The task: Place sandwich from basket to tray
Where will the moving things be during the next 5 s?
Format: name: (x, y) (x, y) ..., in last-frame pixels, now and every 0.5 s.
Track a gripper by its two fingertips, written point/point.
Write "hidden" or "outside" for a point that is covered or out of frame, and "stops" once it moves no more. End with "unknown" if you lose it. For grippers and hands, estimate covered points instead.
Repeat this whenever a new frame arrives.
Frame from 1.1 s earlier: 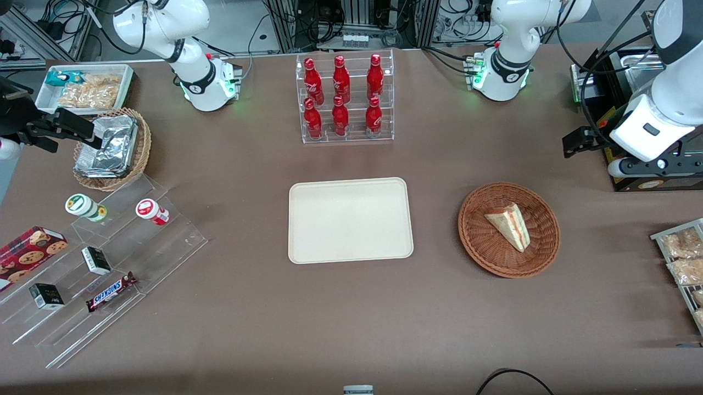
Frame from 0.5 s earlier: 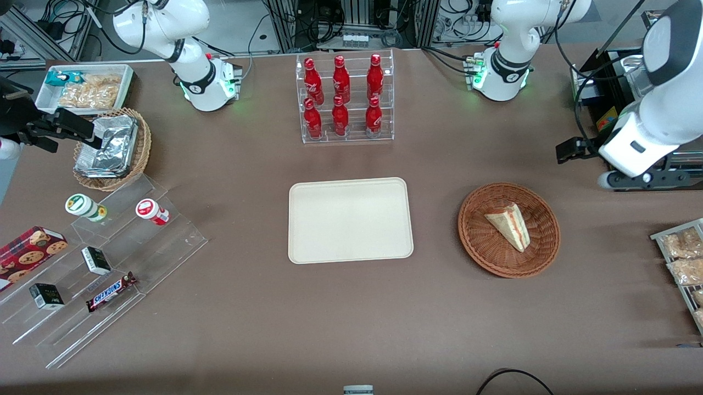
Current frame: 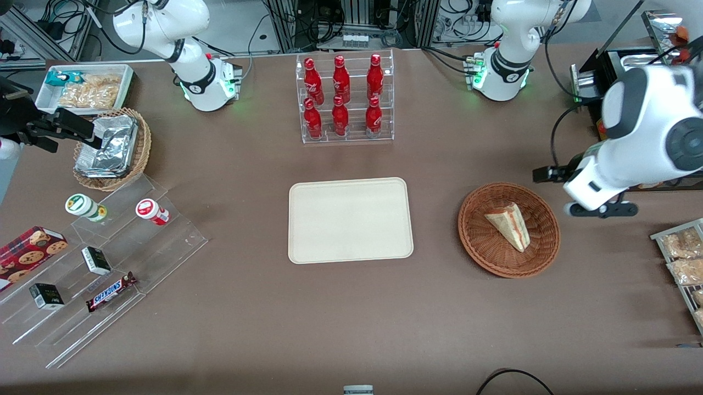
triangular sandwich: (509, 226) (509, 226) (509, 226) (509, 226) (509, 226) (509, 226) (509, 226) (509, 221) (454, 223) (393, 226) (363, 228)
gripper: (537, 179)/(575, 179) (515, 196)/(548, 195) (503, 204)/(534, 197) (498, 214)/(521, 197) (493, 215)/(513, 196) (496, 222)/(515, 203) (500, 223)/(510, 212) (505, 211)/(510, 208) (454, 208)/(459, 207) (388, 213)/(393, 212) (359, 216)/(363, 215)

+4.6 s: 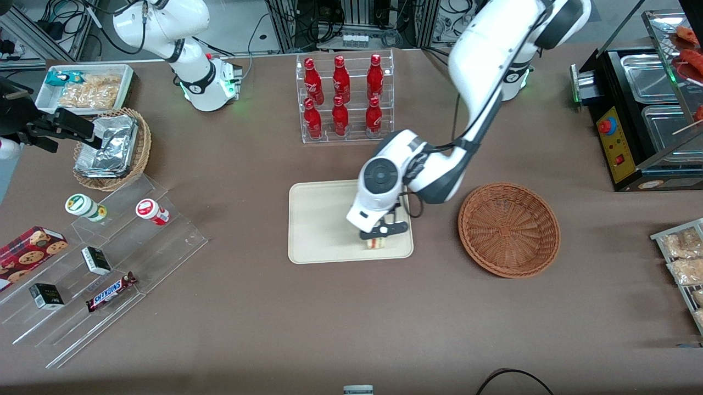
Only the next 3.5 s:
triangular sandwich: (375, 227) (359, 228) (355, 226) stops
gripper: (373, 213)/(378, 212) (356, 215)/(361, 214) (352, 212)/(357, 211) (341, 220)/(364, 213) (380, 231)/(410, 219) (433, 245)/(464, 230) (484, 229)/(519, 218) (538, 178)/(579, 173)

